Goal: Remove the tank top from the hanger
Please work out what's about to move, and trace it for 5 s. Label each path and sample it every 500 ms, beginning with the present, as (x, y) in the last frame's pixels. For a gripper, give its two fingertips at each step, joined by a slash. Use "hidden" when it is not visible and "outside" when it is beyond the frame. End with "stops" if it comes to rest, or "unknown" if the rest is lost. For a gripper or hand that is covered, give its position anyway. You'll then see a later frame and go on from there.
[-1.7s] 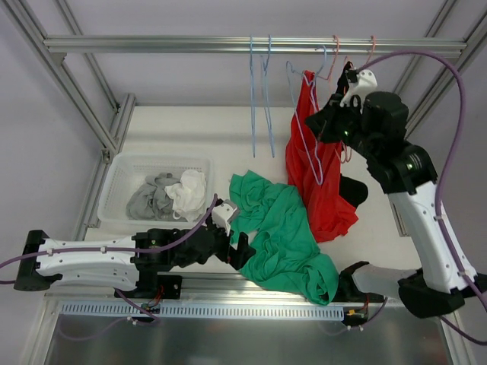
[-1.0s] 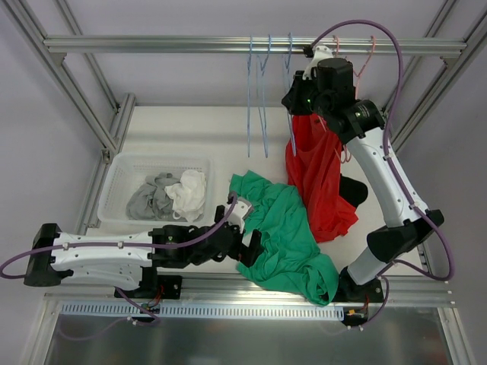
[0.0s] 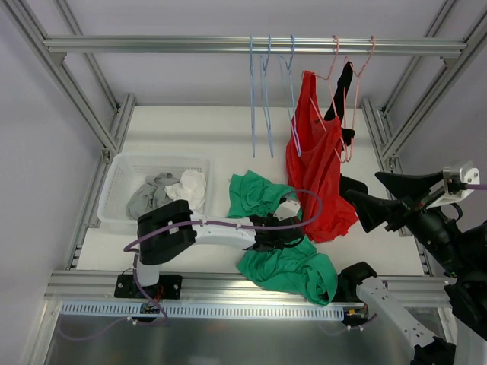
green tank top: (280, 239) (236, 213) (193, 187) (149, 162) (144, 169) (161, 180) (161, 181) stops
red tank top: (312, 181) (312, 181) (312, 181) (312, 181) (312, 181) (312, 181) (312, 181) (311, 181) (311, 178) (315, 194) (321, 210)
pink wire hanger: (326, 99) (326, 99) (326, 99) (326, 99) (326, 99) (326, 99) (326, 99) (324, 99) (322, 92) (338, 141) (355, 195)
robot's left gripper: (276, 236)/(277, 236) (247, 206)/(248, 206) (154, 116)/(155, 116) (81, 75)/(82, 75) (104, 116)/(104, 115) (174, 188)/(174, 188) (192, 205)/(192, 204) (164, 189)/(188, 178) (168, 186)/(190, 185) (181, 176)/(199, 184) (276, 141)/(298, 165)
robot's right gripper: (348, 188)/(377, 172) (347, 193)/(376, 177) (345, 182)/(375, 168) (336, 172)/(366, 160) (330, 168)/(359, 157) (311, 145)/(341, 139) (316, 120)/(344, 116) (321, 99)/(328, 98) (326, 90)/(326, 90) (339, 110)/(339, 110) (361, 191)/(361, 191)

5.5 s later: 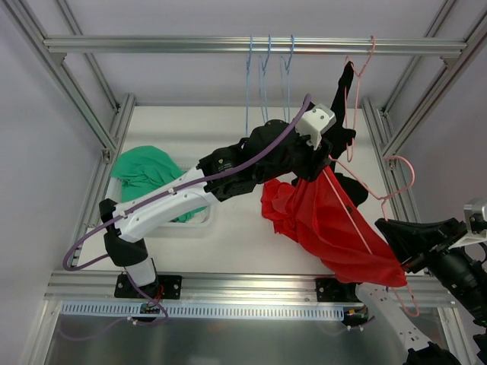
red tank top: (331, 227) (331, 222) (332, 222) (330, 226) (329, 230) (323, 234) (308, 232) (303, 232) stops
pink wire hanger: (377, 227) (378, 223) (379, 221) (380, 238) (382, 256) (378, 216) (392, 150) (372, 122) (341, 107) (310, 92) (303, 96)
robot's left gripper: (317, 149)/(329, 160) (315, 148)/(331, 163) (314, 149)/(329, 163) (318, 150)/(319, 151) (289, 138)/(289, 138) (288, 218)/(288, 218) (275, 248)/(275, 248) (252, 228)/(258, 233) (238, 224)/(261, 241) (238, 228)/(261, 245) (264, 220)/(289, 236)
robot's right gripper: (380, 218)/(380, 218) (383, 214)/(383, 214) (384, 213)/(385, 213) (383, 216)/(383, 216) (390, 268)/(390, 268) (357, 208)/(357, 208) (387, 161)/(387, 161) (367, 157)/(367, 157) (329, 114)/(330, 114) (307, 88)/(307, 88) (308, 107)/(335, 110)

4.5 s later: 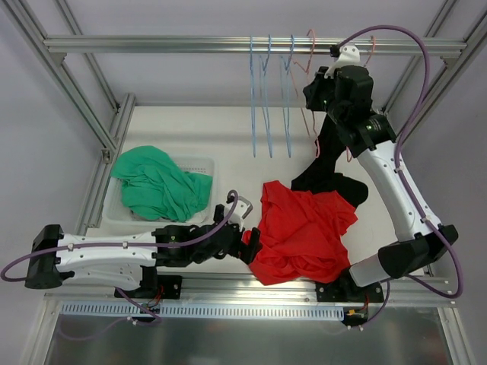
red tank top: (301, 233) (301, 233) (299, 233) (287, 226) (224, 187) (169, 158) (163, 162) (174, 179) (174, 183) stops
pink wire hanger: (354, 96) (354, 96) (354, 96) (354, 96) (354, 96) (354, 96) (354, 96) (354, 96) (354, 96) (359, 102) (366, 118)
robot's left gripper: (239, 228)/(262, 245) (266, 220)/(291, 236) (285, 234)/(301, 245) (264, 219)/(265, 219) (202, 157)/(203, 157) (109, 78)/(110, 77) (166, 153)/(167, 153) (162, 214)/(181, 205) (176, 194)/(200, 191) (183, 205)/(206, 206) (215, 190)/(233, 203)
robot's right gripper: (307, 89)/(307, 89) (311, 110)/(339, 113) (351, 186)/(380, 182) (347, 200)/(377, 195) (347, 190)/(378, 185) (348, 186)/(380, 179) (346, 174)/(378, 170) (350, 114)/(388, 110) (350, 99)/(362, 99) (357, 91)/(357, 91) (366, 119)/(366, 119)

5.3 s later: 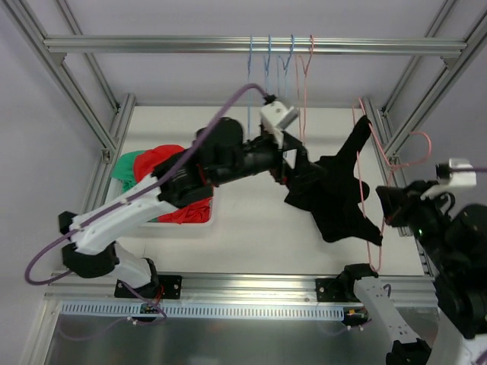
black tank top: (338, 188) (339, 210) (338, 210) (348, 235) (335, 249) (333, 246) (332, 246) (332, 248) (332, 248) (333, 247) (279, 232)
pink wire hanger: (379, 178) (386, 214) (378, 224) (408, 251) (389, 156) (372, 141) (354, 111) (342, 92) (337, 95) stops
robot's left gripper: (302, 143)/(325, 169) (350, 159)/(360, 171) (342, 150)/(342, 150) (340, 139)/(341, 140) (335, 236)/(336, 236) (297, 225)/(317, 241) (280, 233)/(302, 253) (271, 234)/(293, 254) (303, 241)/(324, 260) (326, 245)/(329, 248) (265, 230)/(267, 230)
robot's right gripper: (380, 185)/(380, 185) (387, 224)/(387, 224) (374, 226)/(374, 226) (411, 275)/(411, 275) (389, 160)/(389, 160) (395, 186)/(395, 186) (349, 101)/(349, 101) (337, 94)/(338, 94) (348, 143)/(379, 147) (343, 195)/(374, 190) (348, 206)/(380, 200)

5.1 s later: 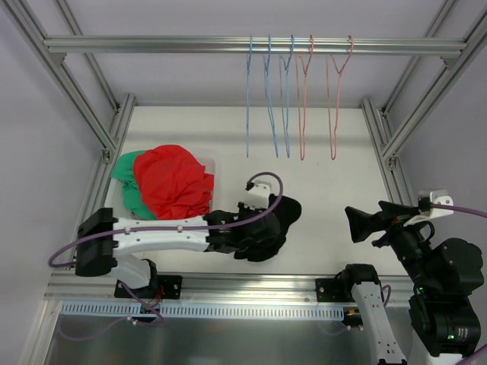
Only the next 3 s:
black tank top: (265, 228) (216, 168) (161, 163) (155, 186) stops
robot's left gripper: (259, 220)/(260, 221) (207, 164)/(209, 164) (150, 160)/(152, 159) (159, 202)/(160, 201) (132, 185)/(155, 166) (121, 206)/(152, 199) (121, 215)/(152, 212)
robot's right gripper: (348, 206)/(380, 201) (349, 206)/(382, 201) (347, 204)/(378, 199) (329, 210)/(355, 206) (336, 215)/(364, 214) (351, 213)/(385, 212) (360, 221)/(394, 220)

